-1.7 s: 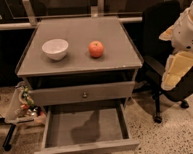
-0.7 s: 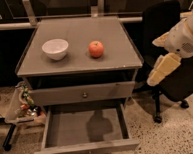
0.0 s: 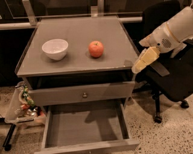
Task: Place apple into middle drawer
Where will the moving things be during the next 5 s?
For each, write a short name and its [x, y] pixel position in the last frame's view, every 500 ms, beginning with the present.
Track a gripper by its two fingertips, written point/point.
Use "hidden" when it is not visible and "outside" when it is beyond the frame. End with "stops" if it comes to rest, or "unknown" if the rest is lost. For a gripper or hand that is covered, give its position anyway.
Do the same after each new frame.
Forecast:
robot gripper with yellow fingers: [135, 71]/[140, 43] [132, 70]/[137, 42] [123, 65]/[129, 40] [114, 63]/[120, 40] [109, 61]/[115, 39] [105, 60]/[112, 39] [102, 58]/[109, 38] [98, 58]/[107, 39] [95, 57]/[104, 39] [94, 58]/[102, 41] [93, 57]/[99, 43]

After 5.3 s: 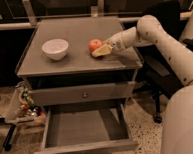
red apple: [96, 47] [96, 47] [96, 47] [102, 48] [107, 50] [109, 53] [112, 63] [113, 79] [112, 82] [104, 99] [97, 113]
robot gripper with yellow fingers: [93, 54]/[97, 47] [94, 54]/[97, 46] [94, 54]/[97, 46] [99, 57]/[103, 48] [104, 59]/[109, 49] [106, 63]/[111, 52] [108, 73]/[113, 62] [108, 89]/[114, 78] [108, 92]/[113, 81] [99, 108]/[104, 98] [91, 122]/[97, 113]

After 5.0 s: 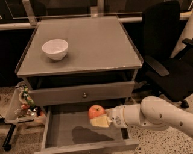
red apple: [97, 113] [96, 114] [93, 118] [92, 122] [91, 123] [90, 124] [89, 123] [89, 123] stops
robot gripper with yellow fingers: [91, 122]/[97, 113] [90, 124]/[96, 114] [87, 127]/[93, 118] [87, 129]/[92, 121] [86, 130]/[92, 122] [84, 130]/[90, 123] [84, 130]/[89, 123] [84, 130]/[90, 123] [85, 130]/[91, 123] [86, 130]/[91, 123] [84, 131]/[93, 123]

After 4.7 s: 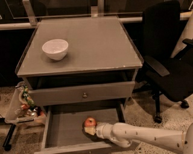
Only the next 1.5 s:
robot gripper with yellow fingers: [86, 130]/[91, 123] [83, 131]/[93, 123] [81, 132]/[96, 122] [79, 133]/[97, 122]

